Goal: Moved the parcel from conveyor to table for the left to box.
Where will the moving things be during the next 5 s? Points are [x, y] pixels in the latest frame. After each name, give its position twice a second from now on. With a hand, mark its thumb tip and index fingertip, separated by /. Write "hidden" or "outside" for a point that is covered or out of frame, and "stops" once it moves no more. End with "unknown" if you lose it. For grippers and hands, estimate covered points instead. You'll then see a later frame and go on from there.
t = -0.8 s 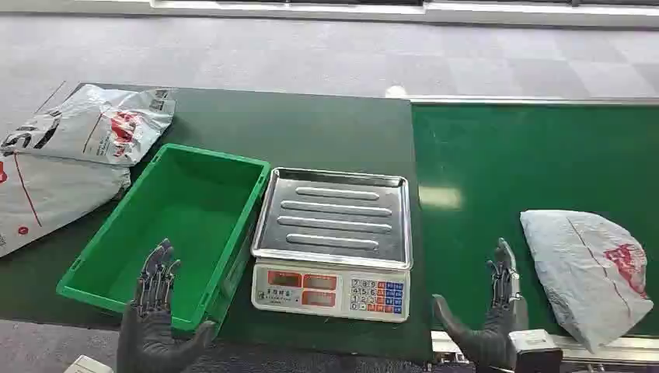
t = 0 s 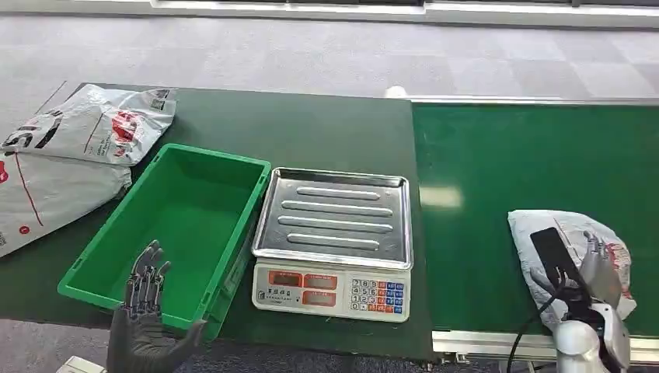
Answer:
white plastic parcel with red print: [573, 270] [568, 272] [564, 274] [561, 276] [561, 276] [556, 276] [492, 252] [413, 222] [335, 192] [330, 209] [333, 212]
left robot hand: [202, 321]/[168, 264] [202, 323]/[169, 264] [203, 324]/[171, 264] [203, 325]/[171, 264] [203, 325]/[168, 265] [201, 325]/[167, 265] [203, 323]/[169, 263] [207, 320]/[171, 260] [210, 317]/[173, 258] [215, 318]/[177, 258] [230, 307]/[181, 241]
right robot hand: [533, 272]/[588, 234] [538, 281]/[587, 250] [542, 290]/[587, 267] [545, 296]/[585, 280] [543, 295]/[579, 278] [539, 295]/[574, 278] [482, 263]/[509, 239] [412, 223]/[429, 190] [342, 182]/[348, 141] [328, 198]/[337, 144] [334, 186]/[362, 117]

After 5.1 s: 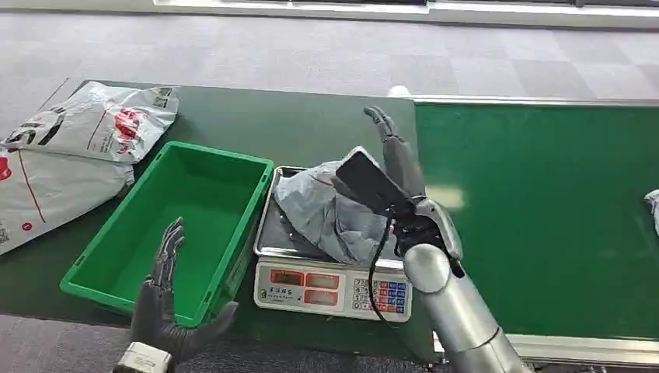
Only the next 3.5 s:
white plastic parcel with red print: [334, 212] [334, 212] [334, 212] [339, 206] [305, 176] [178, 122] [191, 158] [205, 193]
white mailer bag with red logo: [654, 208] [651, 214] [647, 219] [643, 224] [640, 229] [637, 232] [633, 236] [630, 239]
left robot hand: [234, 304]/[182, 237] [305, 254]/[278, 194] [357, 233]/[355, 182] [366, 222]/[363, 196] [300, 170]/[293, 142] [143, 112]/[127, 79] [147, 131]/[101, 90] [151, 150]/[75, 101]
right robot hand: [336, 182]/[368, 110] [455, 224]/[530, 191] [525, 245]/[636, 235] [511, 238]/[620, 223] [508, 238]/[615, 223] [507, 243]/[609, 230] [504, 246]/[602, 233] [501, 249]/[594, 236]

